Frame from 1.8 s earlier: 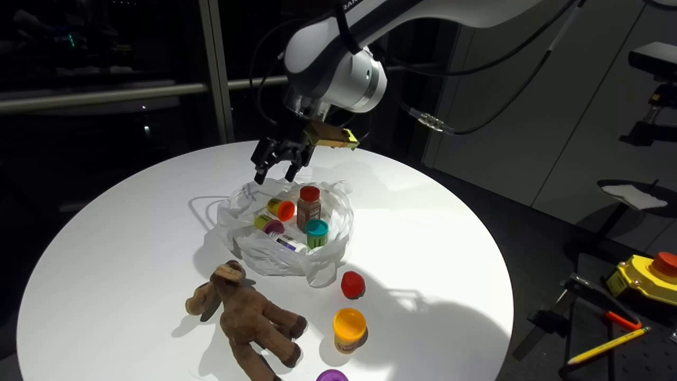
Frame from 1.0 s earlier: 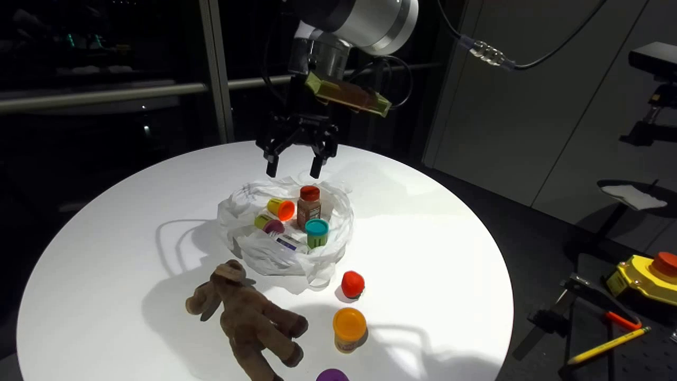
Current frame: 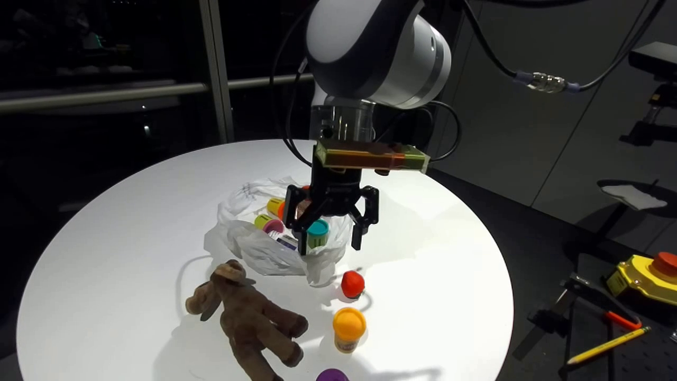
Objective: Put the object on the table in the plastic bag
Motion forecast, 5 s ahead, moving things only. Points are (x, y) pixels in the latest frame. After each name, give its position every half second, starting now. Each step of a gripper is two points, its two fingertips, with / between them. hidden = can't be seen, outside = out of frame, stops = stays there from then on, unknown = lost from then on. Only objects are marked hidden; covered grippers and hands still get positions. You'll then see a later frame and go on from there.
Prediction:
orange-lidded tub: (349, 329) (349, 329) (349, 329) (349, 329) (349, 329) (349, 329) (347, 328) (341, 317) (324, 284) (302, 244) (286, 214)
gripper: (355, 248)/(306, 253) (357, 246)/(308, 251) (367, 251)/(317, 255) (386, 271)/(334, 279) (383, 288)/(333, 299) (380, 311)/(330, 326) (371, 329)/(330, 344) (358, 331)/(332, 339) (331, 284)/(303, 289) (285, 229)/(255, 231) (306, 220)/(284, 222)

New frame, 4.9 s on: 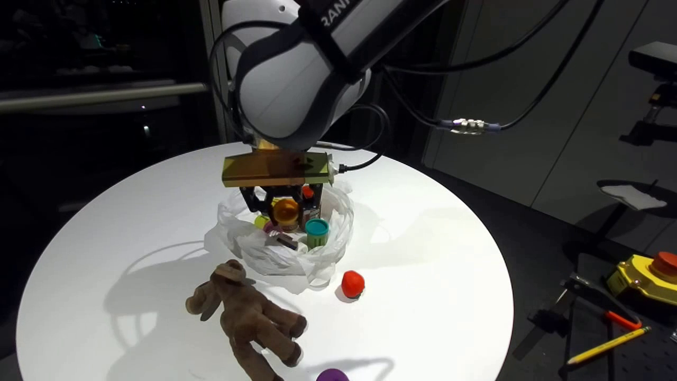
red toy strawberry: (353, 285) (353, 285) (353, 285) (353, 285) (353, 285) (353, 285) (353, 285) (353, 285) (353, 283) (349, 276) (346, 271)
gripper: (300, 222)/(277, 224) (311, 215)/(290, 215) (302, 224)/(281, 224) (300, 231)/(278, 232) (296, 220)/(254, 222) (316, 226)/(270, 240) (371, 255)/(333, 282) (381, 264)/(352, 294) (380, 268)/(359, 292) (368, 283)/(362, 290) (363, 274)/(351, 289)

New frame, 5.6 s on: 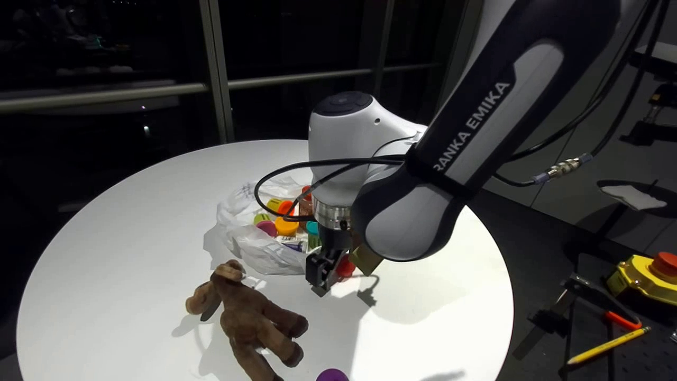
red toy strawberry: (345, 267) (346, 270) (349, 270) hidden hidden hidden hidden hidden hidden (291, 204) (278, 209)
gripper: (352, 258)/(325, 286) (346, 262)/(331, 277) (365, 256)/(343, 278) (366, 273)/(357, 282) (369, 269)/(357, 280) (368, 251)/(338, 274) (359, 253)/(339, 267) (362, 256)/(344, 268) (347, 234)/(323, 244) (301, 191)/(277, 194) (285, 200)/(263, 200)

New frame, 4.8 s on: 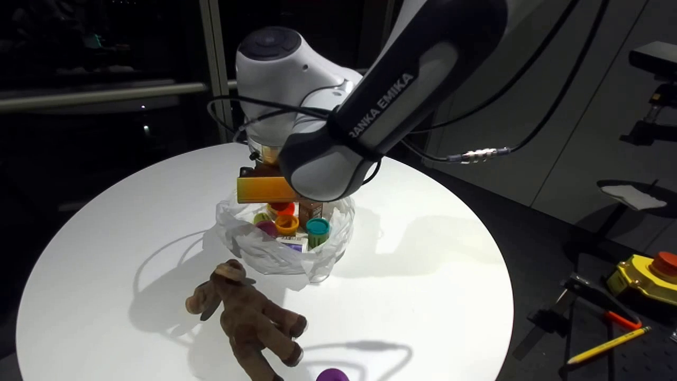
purple cup: (332, 379) (332, 379) (332, 379) (332, 379) (332, 379) (332, 379) (332, 379) hidden hidden (347, 376) (353, 374)
gripper: (290, 199)/(268, 200) (278, 193)/(242, 191) (260, 217)/(206, 222) (294, 284)/(224, 308) (354, 306)/(294, 348) (368, 305)/(323, 346) (371, 329)/(329, 375) (366, 363)/outside (350, 355)/outside (349, 361)/outside (348, 358)/outside

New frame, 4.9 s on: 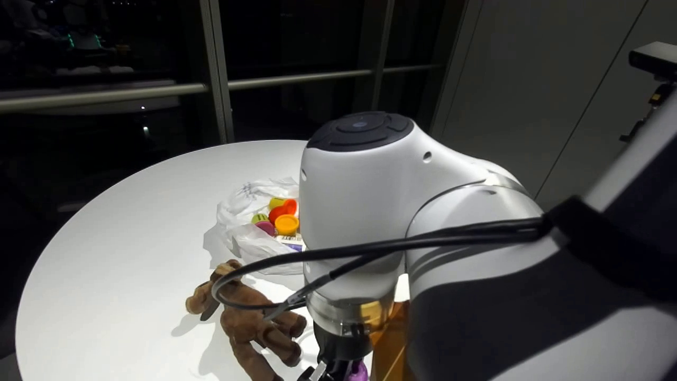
purple cup: (353, 374) hidden (230, 226) hidden hidden (272, 185) (258, 202) (253, 208) hidden hidden hidden
gripper: (353, 367)/outside (286, 281)/(255, 298) (239, 205)/(209, 212) (272, 197)/(250, 200) (284, 177)/(264, 178) (288, 175)/(263, 172) (277, 172)/(237, 165) (260, 213)/(205, 214) (292, 266)/(237, 294) (287, 256)/(243, 284) (276, 272)/(231, 301)

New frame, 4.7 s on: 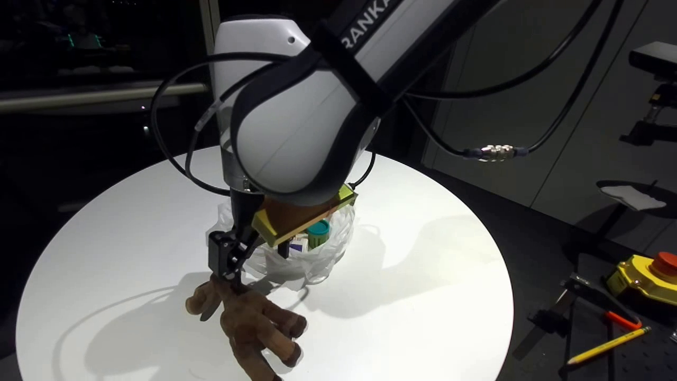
brown plush animal: (248, 319) (246, 323) (241, 333) (233, 347) hidden hidden hidden (242, 172) (285, 181) (288, 195) (286, 205)
gripper: (282, 255)/(239, 283) (271, 295)/(222, 328) (260, 345)/outside (243, 370)/outside (205, 380)/outside (158, 325)/(151, 330) (140, 200)/(131, 202) (244, 173)/(239, 175) (278, 185)/(274, 186) (276, 202)/(271, 204) (277, 217)/(273, 218)

